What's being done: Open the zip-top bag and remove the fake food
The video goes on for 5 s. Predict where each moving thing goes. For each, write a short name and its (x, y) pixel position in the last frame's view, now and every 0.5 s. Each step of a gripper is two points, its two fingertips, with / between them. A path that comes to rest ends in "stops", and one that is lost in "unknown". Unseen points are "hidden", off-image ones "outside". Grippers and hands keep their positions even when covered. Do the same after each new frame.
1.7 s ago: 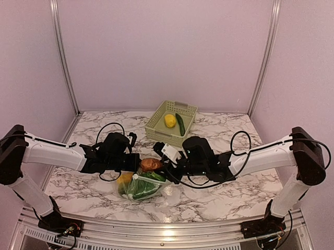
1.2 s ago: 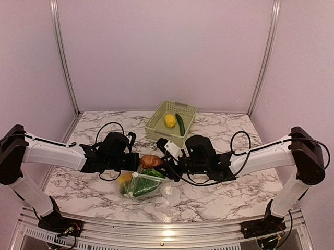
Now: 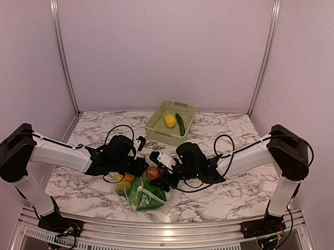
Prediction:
clear zip-top bag: (145, 188) (146, 188) (146, 187) (148, 185) (148, 182) (148, 182) (148, 182) (147, 181) (146, 181) (145, 180) (143, 181)
brown potato: (154, 173) (155, 172) (156, 169) (163, 147) (179, 106) (180, 110) (182, 114) (181, 114) hidden (181, 114) (181, 114)
green and white bok choy: (150, 191) (150, 191) (151, 190) (153, 187) (153, 185) (153, 185) (153, 185) (153, 184) stops
robot's left gripper: (148, 166)/(148, 166) (148, 166)/(148, 166) (149, 167)/(149, 167) (148, 165)/(148, 165) (147, 164)/(147, 164) (146, 163)/(146, 163) (146, 163)/(146, 163) (143, 163)/(143, 163) (142, 163)/(142, 163) (142, 163)/(142, 163) (144, 156)/(144, 156)
robot's right gripper: (151, 183)/(158, 168) (150, 181)/(158, 166) (154, 176)/(157, 167) (162, 144)/(166, 138) (176, 106)/(182, 104) (178, 108)/(186, 106) (173, 105)/(188, 101) (174, 100)/(187, 96) (164, 131)/(172, 124) (160, 172)/(165, 166) (150, 178)/(156, 173)

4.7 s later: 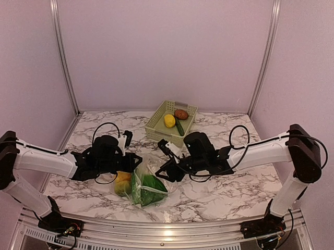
green and white bok choy: (152, 183) (151, 182) (150, 182) (153, 182) (154, 181) (156, 183) (157, 186) (158, 187) (159, 186) (163, 184) (163, 183)
long bright green gourd: (136, 186) (136, 184) (135, 184) (141, 184) (142, 182) (144, 184) (144, 185) (144, 181) stops
yellow lemon: (123, 188) (123, 189) (123, 189) (127, 187) (130, 187) (131, 188) (131, 189) (131, 188) (132, 186) (133, 182) (132, 182)
orange mango: (123, 177) (122, 177) (121, 178) (124, 177) (127, 178) (129, 178) (129, 178) (131, 176) (133, 174) (134, 171) (129, 171)
robot's left gripper: (142, 160)/(142, 160) (144, 157)/(144, 157) (143, 157)/(143, 157) (136, 156)/(136, 156) (135, 157)/(135, 157) (142, 161)/(142, 161) (141, 160)/(145, 160) (114, 162)/(128, 160) (114, 184)/(124, 182) (119, 172)/(119, 172) (109, 170)/(109, 170)
robot's right gripper: (156, 175)/(161, 169) (145, 175)/(154, 170) (140, 176)/(149, 171) (148, 171)/(149, 171) (157, 174)/(157, 173) (150, 179)/(158, 170) (151, 187)/(163, 176) (152, 189)/(157, 185) (154, 187)/(156, 186) (159, 185)/(160, 183) (161, 184)/(162, 183)

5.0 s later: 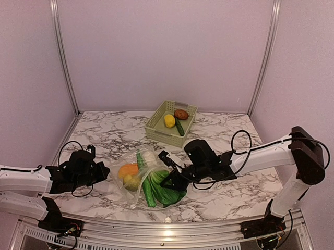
clear zip-top bag: (142, 177) (138, 179) (135, 176) stops
green and white bok choy: (163, 183) (165, 191) (179, 211) (181, 180) (181, 123) (181, 106) (178, 117) (175, 122) stops
yellow lemon: (131, 182) (128, 187) (124, 182) stops
orange mango: (129, 171) (125, 174) (121, 169) stops
robot's left gripper: (108, 170)/(108, 170) (108, 171)/(108, 171) (102, 166)/(102, 166) (101, 167)/(101, 167) (102, 167)/(102, 167) stops
robot's right gripper: (161, 185)/(162, 184) (161, 196)/(161, 195) (176, 215)/(177, 214) (178, 184)/(179, 183) (178, 113)/(179, 113) (178, 107)/(179, 107) (174, 119)/(182, 119) (176, 101)/(187, 100) (166, 161)/(172, 156) (152, 192)/(158, 186) (135, 188)/(143, 182)

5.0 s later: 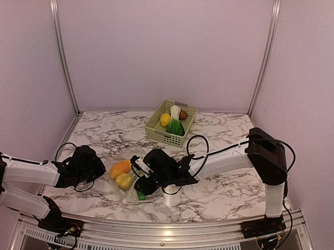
long bright green gourd: (139, 178) (137, 174) (143, 174) (161, 187) (178, 195) (177, 154) (177, 109) (182, 103) (182, 113) (184, 125) (185, 127)
robot's right gripper: (135, 188)/(143, 182) (142, 187)/(146, 183) (149, 186)/(153, 182) (171, 199)/(175, 195) (192, 206)/(195, 201) (181, 172)/(185, 169) (176, 113)/(181, 113) (181, 111)/(185, 111) (181, 118)/(185, 119) (177, 120)/(186, 122) (178, 117)/(189, 118)

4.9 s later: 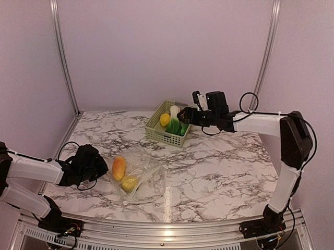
yellow lemon: (129, 183) (129, 183) (130, 183) (133, 182) (135, 180) (140, 179) (157, 176) (163, 129) (161, 119) (159, 125) (159, 128)
robot's right gripper: (178, 116)/(189, 118) (173, 152)/(179, 149) (162, 186)/(166, 180) (142, 189)/(148, 177) (128, 188)/(136, 171) (135, 188)/(141, 176) (150, 185)/(155, 172) (157, 132)/(165, 124) (156, 118)/(165, 113) (154, 122)/(165, 117) (154, 116)/(168, 110)

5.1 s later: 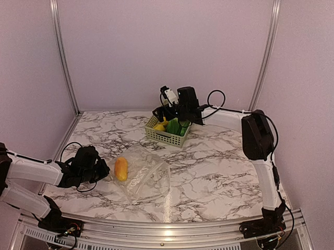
clear zip-top bag: (140, 173) (139, 173) (141, 174) (145, 175) (152, 176) (151, 175) (152, 172) (153, 171) (150, 170) (140, 167) (143, 167)
orange mango: (121, 169) (120, 170) (122, 171) (128, 172) (150, 172) (151, 171) (151, 166) (149, 166) (161, 167) (177, 169) (177, 124)
robot's left gripper: (109, 169)/(109, 169) (108, 170)/(108, 170) (107, 169)/(107, 169) (114, 172)/(114, 172) (118, 172)/(122, 170) (115, 166)/(126, 162) (130, 169)/(138, 167) (139, 170)/(141, 169) (128, 164)/(128, 164) (119, 165)/(119, 165) (120, 166)/(120, 166)
robot's right gripper: (154, 113)/(169, 107) (166, 127)/(176, 123) (174, 176)/(179, 175) (163, 182)/(166, 182) (156, 178)/(159, 179) (152, 175)/(161, 175) (148, 170)/(158, 169) (150, 169)/(155, 168) (161, 170)/(166, 169) (179, 175)/(183, 173) (177, 128)/(183, 128)

